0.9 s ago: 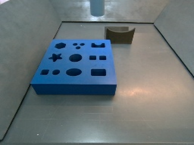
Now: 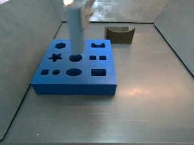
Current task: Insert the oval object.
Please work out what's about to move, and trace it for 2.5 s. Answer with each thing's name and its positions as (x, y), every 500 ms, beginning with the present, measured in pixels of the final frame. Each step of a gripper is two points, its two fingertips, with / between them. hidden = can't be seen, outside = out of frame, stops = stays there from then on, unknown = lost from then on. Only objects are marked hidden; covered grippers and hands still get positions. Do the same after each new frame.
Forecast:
light blue oval peg: (76, 29) (68, 39) (65, 46) (65, 49) (67, 54) (71, 60)
robot gripper: (85, 28)/(68, 25) (75, 40)/(63, 33) (70, 48)/(63, 38) (67, 53)/(66, 42) (68, 59)/(69, 47) (71, 65)/(73, 53)

